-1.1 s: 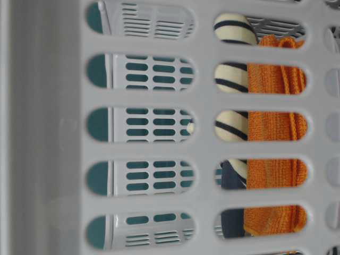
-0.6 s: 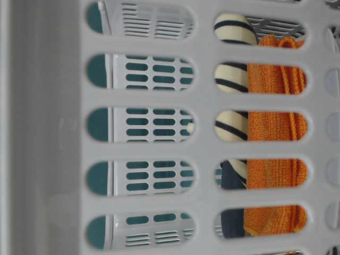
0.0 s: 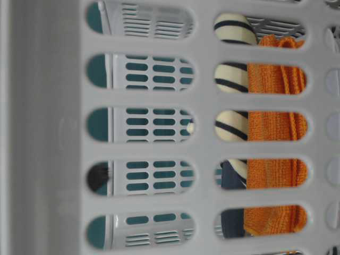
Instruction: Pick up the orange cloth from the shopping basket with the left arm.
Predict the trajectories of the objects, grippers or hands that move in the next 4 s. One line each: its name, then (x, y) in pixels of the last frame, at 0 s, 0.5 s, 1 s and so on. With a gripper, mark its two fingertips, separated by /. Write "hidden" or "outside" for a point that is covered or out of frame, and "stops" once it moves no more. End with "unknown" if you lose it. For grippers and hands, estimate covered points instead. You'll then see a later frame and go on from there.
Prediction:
gripper: (113, 155)/(110, 166) (197, 139)/(194, 150) (289, 129)/(285, 147) (295, 126)/(286, 146) outside outside outside outside outside

